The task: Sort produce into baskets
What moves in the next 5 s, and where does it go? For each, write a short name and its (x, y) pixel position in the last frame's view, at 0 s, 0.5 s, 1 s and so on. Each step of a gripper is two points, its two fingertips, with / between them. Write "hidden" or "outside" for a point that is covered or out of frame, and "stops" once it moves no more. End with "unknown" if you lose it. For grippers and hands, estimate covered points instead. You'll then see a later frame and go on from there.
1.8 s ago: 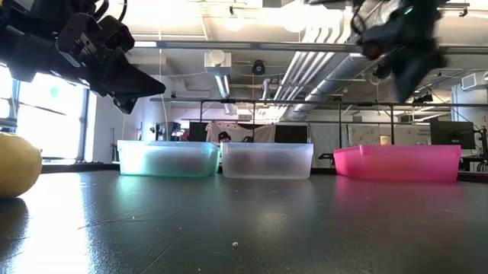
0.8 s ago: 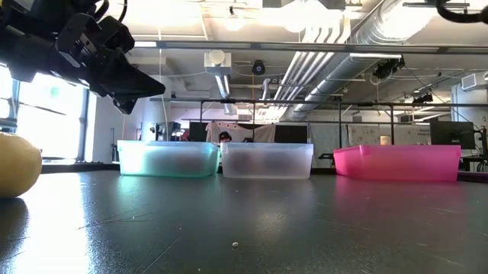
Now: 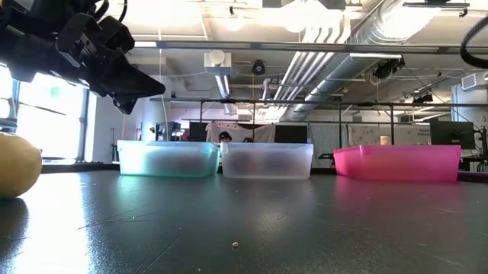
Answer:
red apple: hidden hidden hidden (294, 114) (291, 122) (287, 135) (282, 148) (280, 153) stops
yellow lemon: (9, 165) (9, 165) (9, 165) (9, 165) (9, 165) (9, 165) (9, 165) (9, 165) (10, 164) (13, 162) (33, 153)
robot's left gripper: (164, 90)/(164, 90) (164, 91)/(164, 91) (164, 91)/(164, 91) (168, 86)/(168, 86) (168, 87)/(168, 87) (168, 88)/(168, 88) (163, 81)/(163, 81) (75, 75)/(69, 72) (11, 96)/outside (41, 166)/outside (42, 169)/outside
robot's right gripper: outside outside outside (339, 129)/(358, 134) (267, 101)/(281, 101) (264, 133)/(277, 130) (264, 123)/(283, 116) (274, 117)/(275, 117) (277, 122)/(278, 122) stops

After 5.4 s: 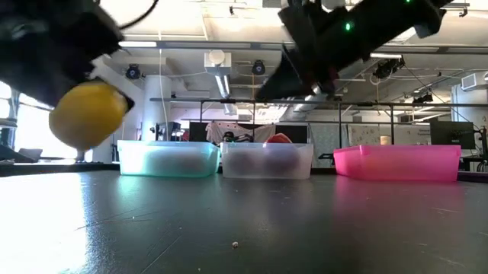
yellow lemon: (88, 116) (119, 91) (151, 67) (183, 43) (234, 50) (314, 80) (381, 129) (403, 154) (405, 164) stops
robot's left gripper: (90, 128)/(65, 117) (169, 70)/(160, 50) (183, 44)/(173, 24) (190, 58)/(177, 31) (205, 86)/(194, 66) (197, 78)/(188, 61) (182, 57)/(175, 41) (177, 48)/(175, 44) (177, 44)/(177, 44) (161, 44)/(161, 44) (146, 44)/(146, 44)
robot's right gripper: (258, 101)/(258, 101) (203, 1)/(209, 26) (183, 16)/(194, 45) (186, 21)/(189, 30) (223, 19)/(226, 26) (312, 69)/(315, 70) (381, 125)/(386, 123) (395, 141)/(404, 138) (397, 138)/(414, 131) (379, 117)/(379, 117) (342, 87)/(342, 87)

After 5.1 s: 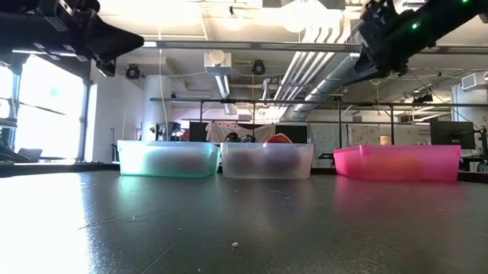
robot's left gripper: (144, 41)/(144, 41) (141, 41)/(140, 41) (131, 36)/(131, 36) (121, 41)/(121, 41) (128, 62)/(128, 62) (133, 80)/(133, 80) stops
robot's right gripper: (341, 83)/(341, 83) (324, 71)/(324, 71) (358, 70)/(358, 70) (380, 59)/(380, 59) (374, 69)/(374, 69) (371, 83)/(371, 83) stops

